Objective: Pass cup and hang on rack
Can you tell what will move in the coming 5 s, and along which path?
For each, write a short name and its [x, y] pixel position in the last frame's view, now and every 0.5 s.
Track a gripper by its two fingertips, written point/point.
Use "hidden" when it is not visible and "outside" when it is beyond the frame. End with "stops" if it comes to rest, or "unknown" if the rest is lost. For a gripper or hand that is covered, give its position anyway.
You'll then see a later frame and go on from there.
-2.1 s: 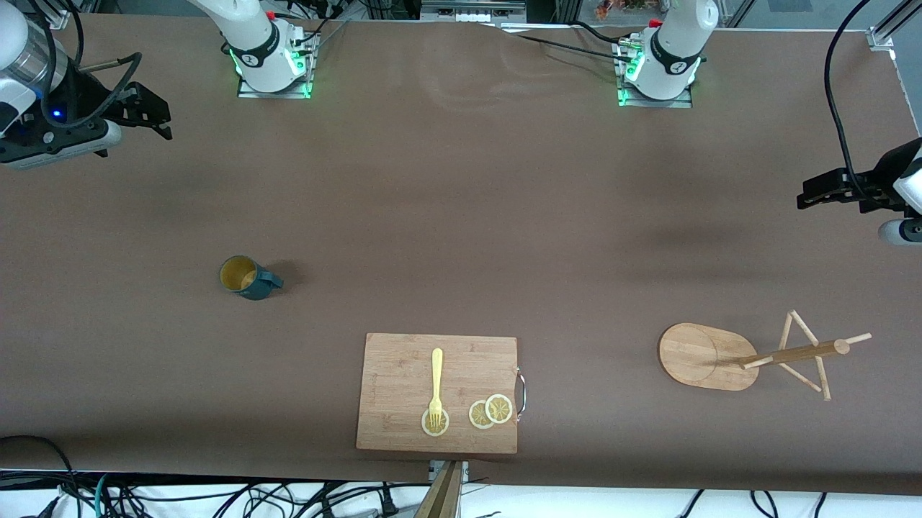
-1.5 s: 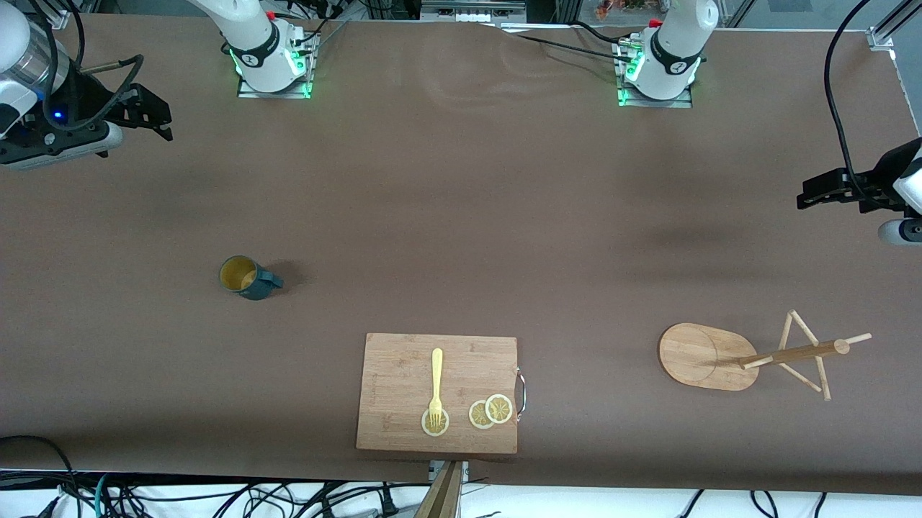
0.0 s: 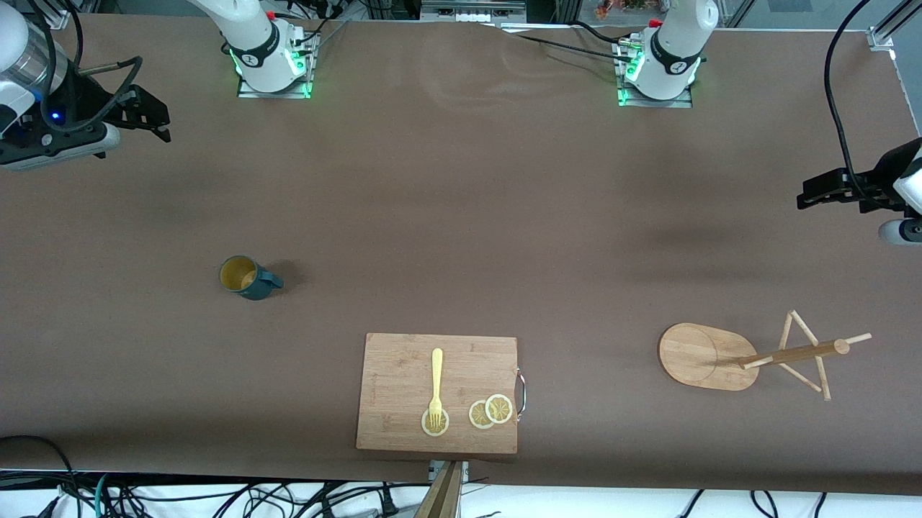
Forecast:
teal cup with yellow interior: [249, 278] [249, 278] [249, 278] [249, 278] [249, 278] [249, 278] [249, 278] [259, 276] [276, 273] [361, 255] [433, 233]
robot's right gripper: [106, 153]/[165, 138] [101, 155]/[160, 141] [113, 199]/[167, 189] [157, 250]/[204, 242] [182, 275]/[222, 268] [195, 283]/[230, 277] [215, 281]/[239, 278] [226, 280]/[232, 280] [252, 277]/[254, 277] [326, 268]/[328, 267] [441, 235]/[442, 234]

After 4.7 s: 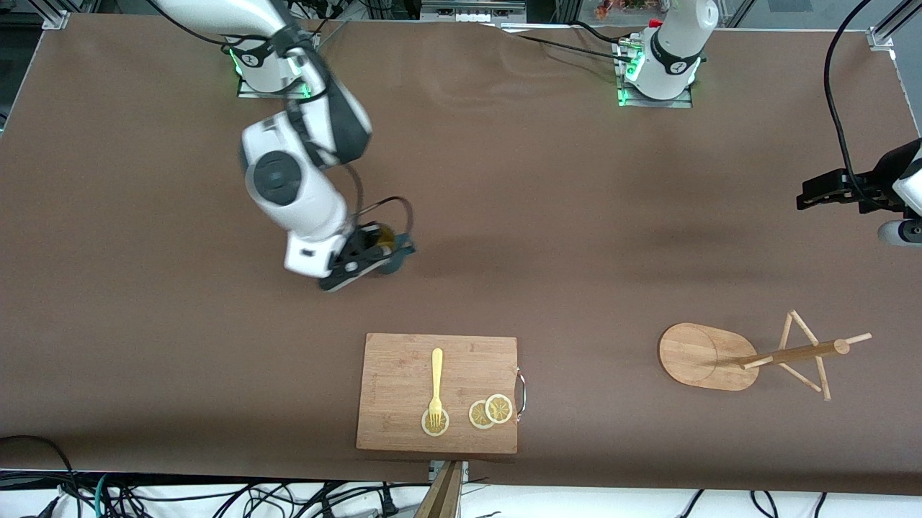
teal cup with yellow interior: [388, 249] [454, 225] [521, 201] [546, 192] stops
robot's left gripper: [800, 203]/[857, 206] [799, 204]/[856, 207] [788, 205]/[845, 209] [759, 196]/[814, 204] [710, 177]/[754, 201] [675, 180]/[694, 223] [646, 200]/[651, 244] [621, 201]/[620, 239] [600, 205]/[599, 241] [586, 196]/[587, 230] [581, 183]/[582, 217]
robot's right gripper: [361, 257]/[362, 256] [468, 227]/[470, 226] [521, 199]/[522, 198] [525, 192]/[534, 189] [520, 191]/[549, 183] [434, 203]/[483, 203] [304, 194]/[359, 196] [167, 157]/[224, 153] [141, 163]/[197, 157] [136, 162]/[192, 156] [126, 165]/[184, 161]

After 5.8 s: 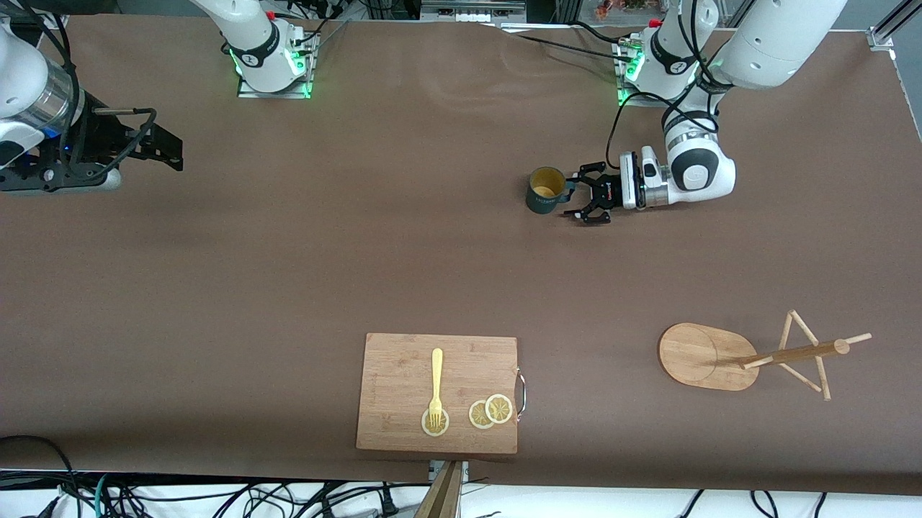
teal cup with yellow interior: [547, 190] [546, 193] [564, 209] [631, 227] [711, 243] [759, 280] [779, 300] [785, 312] [784, 319] stops
robot's left gripper: [562, 184]/[564, 214] [559, 195]/[560, 203] [574, 205]/[575, 214] [646, 218]/[646, 226] [721, 227]/[717, 233] [769, 262]/[760, 265] [784, 281]/[774, 283] [786, 291]/[775, 293] [789, 296]/[777, 297] [803, 283]/[762, 288] [778, 227]/[748, 232]

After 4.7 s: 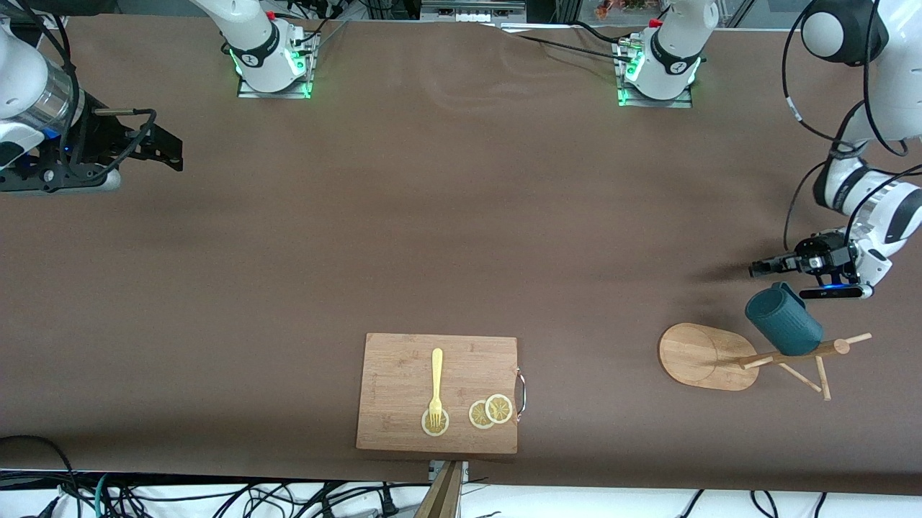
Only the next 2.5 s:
robot's left gripper: [797, 268]/[753, 273] [775, 207]/[755, 214] [773, 200]/[791, 213] [782, 243]/[828, 260] [826, 235]/[884, 253] [824, 187]/[884, 192]

